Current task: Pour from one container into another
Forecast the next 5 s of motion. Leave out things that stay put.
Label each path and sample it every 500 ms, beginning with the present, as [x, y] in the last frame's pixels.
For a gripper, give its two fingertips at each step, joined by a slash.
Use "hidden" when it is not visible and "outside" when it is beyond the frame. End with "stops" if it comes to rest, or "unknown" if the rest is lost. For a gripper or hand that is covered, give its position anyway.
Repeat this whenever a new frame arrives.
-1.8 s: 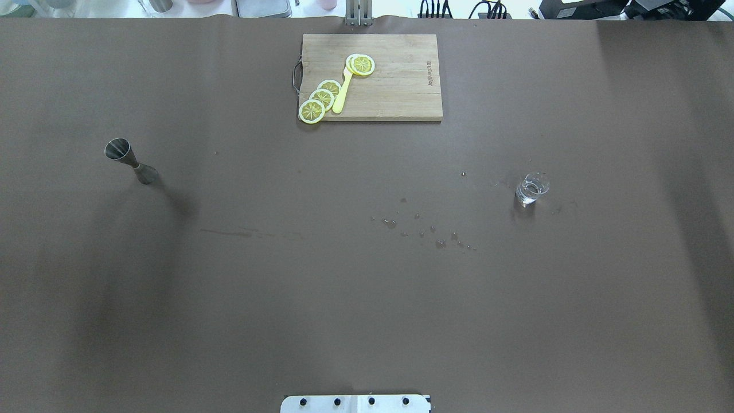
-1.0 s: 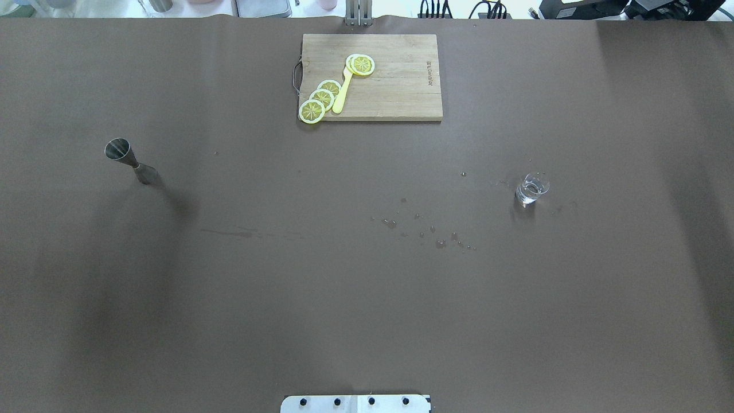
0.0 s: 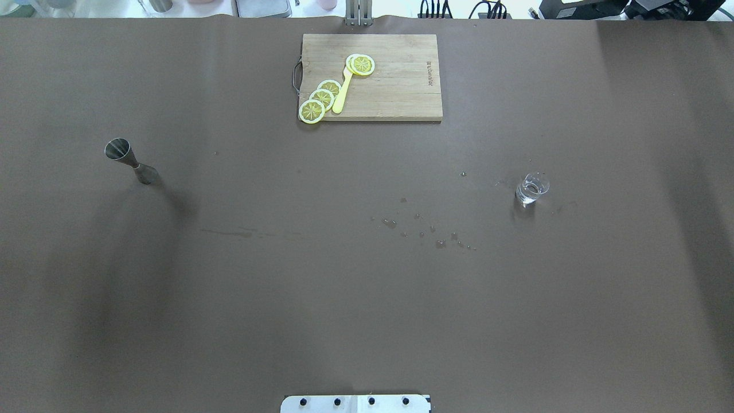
robot's left gripper: outside outside outside outside outside/[18, 166] [19, 209]/[68, 181] [63, 219]/[111, 195] [70, 221]/[121, 205] [86, 210]/[135, 197] [101, 200]/[149, 188] [97, 204]/[143, 192]
robot's right gripper: outside outside outside outside outside outside outside [714, 193]/[726, 160] [682, 208]/[686, 171] [665, 219]/[664, 179] [641, 218]/[638, 179]

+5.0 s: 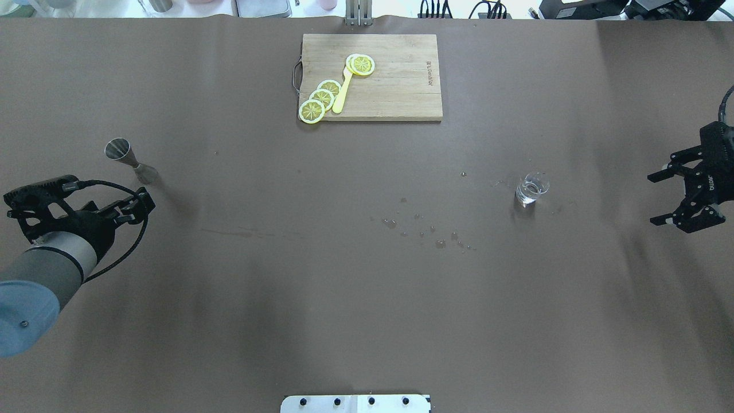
robot's left gripper: [97, 204]/[144, 191] [98, 195]/[144, 183] [103, 191]/[148, 180] [105, 189]/[148, 177] [109, 184]/[151, 172] [108, 180]/[149, 169] [110, 177]/[150, 166] [110, 169]/[149, 157] [115, 166]/[151, 155] [118, 160]/[145, 153] [125, 157]/[141, 153]
robot's right gripper: [642, 218]/[639, 180] [612, 208]/[611, 172] [590, 199]/[590, 164] [578, 192]/[576, 156] [568, 196]/[566, 160] [566, 200]/[564, 164] [569, 203]/[565, 166] [565, 200]/[561, 164] [554, 201]/[552, 164] [543, 203]/[542, 167] [533, 206]/[533, 170]

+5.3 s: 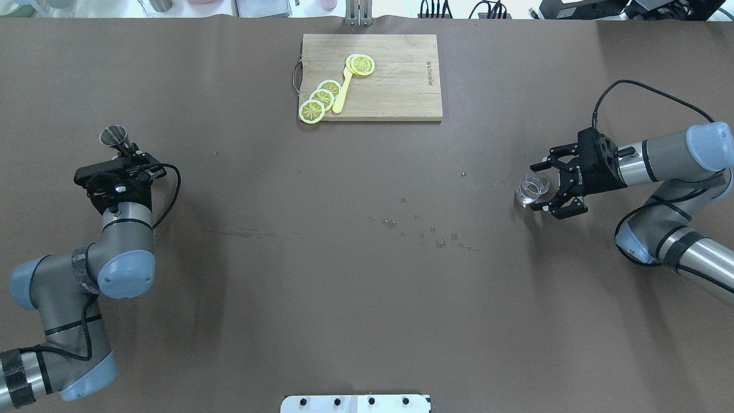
steel double-cone jigger: [124, 147] [144, 119] [208, 93] [240, 88] [266, 96] [289, 108] [309, 128] [340, 173] [357, 181] stops
small clear glass cup: [532, 189] [532, 189] [532, 189] [532, 189] [532, 189] [528, 186] [529, 179] [534, 171] stops
robot's left gripper: [127, 149]/[137, 147] [136, 125]/[146, 124] [198, 100]/[208, 103] [233, 89]/[244, 94] [260, 97]/[269, 102] [287, 113]/[296, 118] [312, 137]/[319, 144] [343, 177]/[349, 186] [361, 188]/[367, 197] stops
robot's right gripper: [531, 207]/[530, 171] [528, 206]/[528, 172] [526, 207]/[526, 174] [522, 201]/[522, 180] [522, 200]/[522, 181] [519, 196]/[519, 177] [518, 189]/[518, 169] [523, 183]/[524, 164] [522, 181]/[523, 162] [518, 181]/[519, 160] [524, 184]/[524, 164]

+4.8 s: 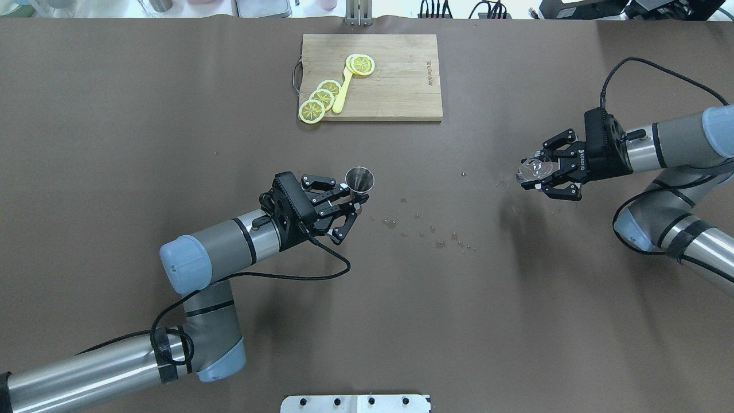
small clear glass cup: [532, 172] [534, 170] [533, 167] [528, 161] [516, 147] [501, 139] [473, 148] [443, 148] [426, 149] [417, 156] [410, 161]
robot's right gripper: [522, 185]/[522, 165] [524, 182]/[525, 162] [522, 181]/[522, 160] [516, 174]/[517, 154] [503, 161]/[504, 140] [488, 156]/[491, 134] [462, 171]/[465, 147] [434, 174]/[434, 149] [418, 170]/[420, 146] [410, 184]/[413, 159] [408, 185]/[411, 160]

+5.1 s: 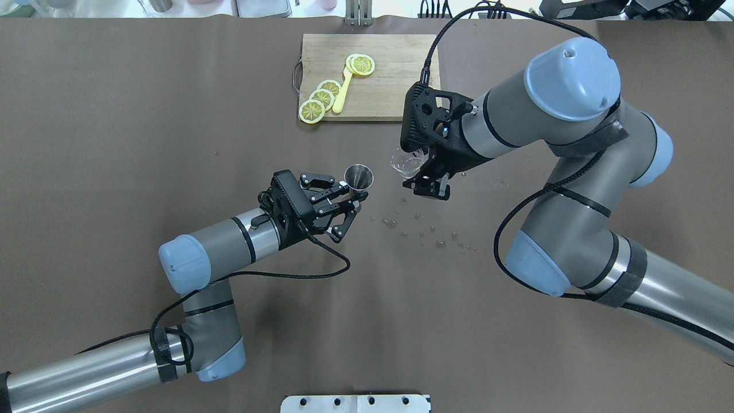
small clear glass cup: [408, 161] [404, 161] [399, 164] [396, 168] [392, 173] [390, 176] [389, 178] [388, 178] [385, 175] [379, 169] [379, 164]
robot's right gripper: [407, 185]/[410, 160] [402, 184]/[405, 159] [401, 191]/[405, 166] [396, 199]/[399, 173] [396, 202]/[400, 177] [398, 204]/[402, 179] [396, 204]/[400, 178] [397, 201]/[399, 176] [396, 199]/[396, 173] [390, 191]/[390, 166] [393, 183]/[393, 157]

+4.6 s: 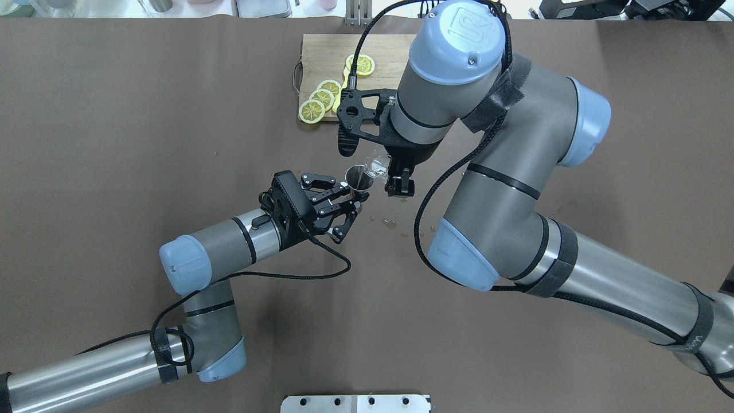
steel double-cone jigger: [359, 180] [359, 180] [359, 180] [359, 180] [359, 180] [359, 180] [359, 180] [364, 184] [371, 191] stops
small clear glass cup: [378, 168] [379, 163] [380, 159] [382, 161] [385, 170] [386, 182] [383, 182] [383, 173] [384, 161] [381, 166] [378, 175]
robot's left gripper: [364, 187]/[369, 195] [364, 187]/[370, 196] [364, 187]/[370, 196] [364, 187]/[370, 196] [364, 187]/[370, 196] [364, 187]/[370, 196] [364, 187]/[370, 196] [368, 191]/[373, 200] [375, 198]/[381, 207] stops
robot's right gripper: [391, 189]/[391, 164] [392, 182]/[393, 157] [391, 181]/[392, 156] [395, 184]/[396, 159] [399, 191]/[400, 165] [404, 205]/[404, 179] [407, 205]/[408, 179] [406, 194]/[408, 169] [405, 182]/[409, 157] [405, 182]/[408, 157] [401, 190]/[403, 165]

